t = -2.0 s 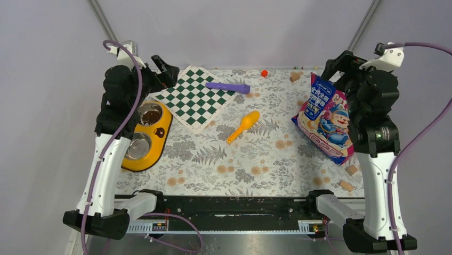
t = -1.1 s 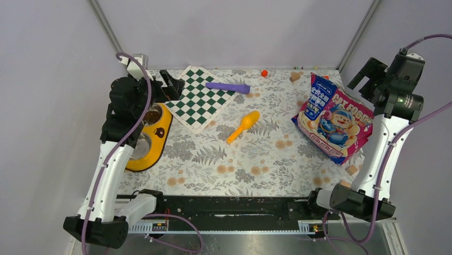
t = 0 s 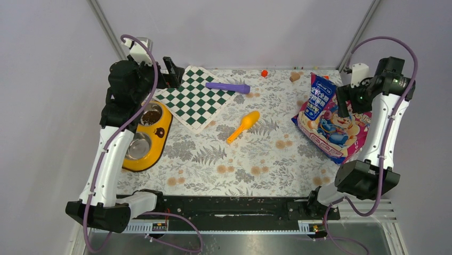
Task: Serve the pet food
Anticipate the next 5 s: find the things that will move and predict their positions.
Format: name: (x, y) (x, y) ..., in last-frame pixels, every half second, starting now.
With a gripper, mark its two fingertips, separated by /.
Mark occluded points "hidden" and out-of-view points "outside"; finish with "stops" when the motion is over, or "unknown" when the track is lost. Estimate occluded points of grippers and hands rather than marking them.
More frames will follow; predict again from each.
colourful pet food bag: (333, 121) (333, 121) (315, 118) (283, 127) (281, 128) (279, 130) (278, 130) (274, 128) (271, 129) (264, 131) (259, 132)
robot's left gripper: (161, 66)/(183, 68) (161, 68)/(183, 70) (161, 69)/(184, 72) (162, 73)/(184, 75) (164, 75)/(185, 75) (186, 87)/(200, 86) (229, 121)/(240, 118) (248, 128)/(255, 119) (250, 127)/(253, 121) (239, 129)/(242, 125) (227, 90)/(238, 85)
robot's right gripper: (339, 115)/(359, 109) (355, 116)/(355, 116) (327, 109)/(327, 109) (291, 115)/(291, 115) (280, 99)/(300, 100) (315, 98)/(321, 101) (295, 124)/(307, 134) (287, 120)/(294, 130) (283, 124)/(288, 133) (273, 125)/(278, 134) (288, 89)/(306, 97)

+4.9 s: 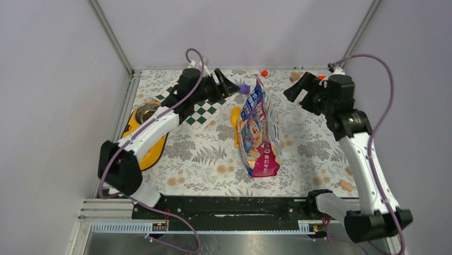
robot's left gripper: (231, 94)/(240, 89) (209, 83)/(226, 81) (232, 90)/(243, 89) (236, 93)/(246, 91) (236, 92)/(246, 91) (237, 93)/(246, 91) (237, 93)/(246, 91) (237, 93)/(246, 91) (237, 93)/(246, 92) (239, 95)/(248, 94) (249, 103)/(257, 101)
robot's right gripper: (285, 92)/(302, 101) (281, 88)/(294, 89) (267, 107)/(275, 107) (263, 110)/(270, 111) (266, 108)/(267, 109) (262, 105)/(268, 107) (264, 105)/(266, 106) stops

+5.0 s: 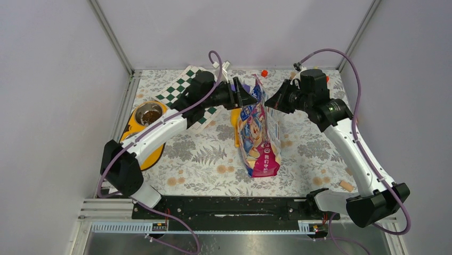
robot's left gripper: (250, 103)/(258, 102) (260, 104)/(265, 103) (261, 104)/(262, 103) (262, 103)/(262, 103) (260, 104)/(260, 104) (256, 103)/(256, 103) (259, 105)/(264, 104) (263, 104)/(263, 104) (259, 102)/(260, 102) (257, 99)/(260, 98) (262, 105)/(265, 104)

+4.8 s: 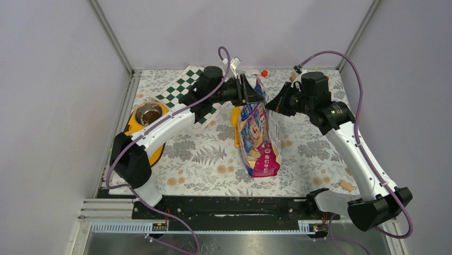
colourful pet food bag: (259, 132) (259, 132) (259, 132) (259, 132) (259, 131) (260, 131) (261, 129) (265, 127) (280, 127) (288, 129) (297, 131)
robot's left gripper: (261, 101)/(265, 100) (264, 103)/(264, 103) (262, 103)/(262, 103) (260, 102)/(260, 102) (261, 101)/(262, 101) (261, 102)/(261, 102) (249, 98)/(249, 98) (239, 94)/(239, 94) (236, 80)/(236, 80) (241, 85)/(252, 86) (263, 98)/(275, 99)
robot's right gripper: (266, 106)/(266, 106) (266, 106)/(266, 106) (268, 106)/(268, 106) (266, 105)/(266, 105) (264, 105)/(265, 105) (266, 105)/(266, 105) (283, 102)/(283, 102) (295, 101)/(295, 101) (313, 99)/(313, 99) (298, 91)/(321, 92) (299, 94)/(318, 99)

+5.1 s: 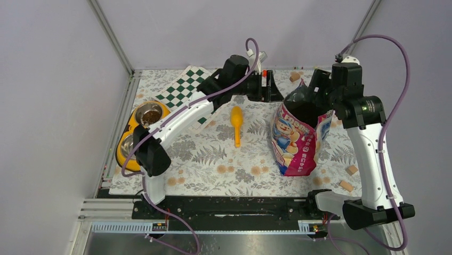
orange plastic scoop: (237, 124) (237, 124) (237, 124) (237, 124) (237, 124) (235, 125) (237, 89) (234, 44) (235, 46) (237, 62) (238, 66)
robot's left gripper: (270, 97)/(283, 98) (278, 96)/(291, 97) (275, 98)/(286, 99) (232, 105)/(245, 103) (229, 133)/(243, 133) (234, 137)/(235, 137) (234, 106)/(238, 105) (235, 55)/(236, 54) (234, 74)/(232, 75) (234, 91)/(232, 94) (235, 95)/(233, 97)
robot's right gripper: (307, 93)/(327, 99) (321, 102)/(341, 109) (317, 102)/(329, 107) (310, 79)/(327, 84) (294, 77)/(308, 81) (293, 78)/(309, 83) (285, 81)/(303, 83) (272, 60)/(282, 65) (262, 47)/(264, 38) (243, 58)/(246, 46) (235, 55)/(235, 52)

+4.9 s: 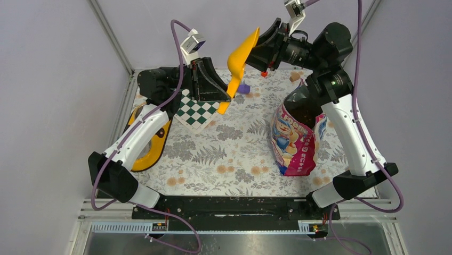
orange plastic scoop: (238, 67) (239, 63) (248, 62) (251, 62) (251, 68) (250, 71) (253, 63) (253, 57) (249, 58) (244, 58) (241, 58)
robot's left gripper: (234, 96)/(232, 98) (235, 81)/(235, 88) (229, 81)/(238, 91) (236, 90)/(239, 93) (233, 95)/(234, 97) (233, 103)/(234, 106) (229, 75)/(237, 80) (223, 59)/(229, 55) (227, 59)/(232, 54) stops
robot's right gripper: (235, 56)/(237, 50) (239, 49)/(239, 49) (255, 55)/(255, 55) (255, 60)/(255, 60) (259, 61)/(267, 64) (261, 63)/(261, 63) (265, 62)/(265, 62) (272, 57)/(272, 57) (260, 62)/(260, 62) (256, 63)/(256, 63) (254, 59)/(255, 64)

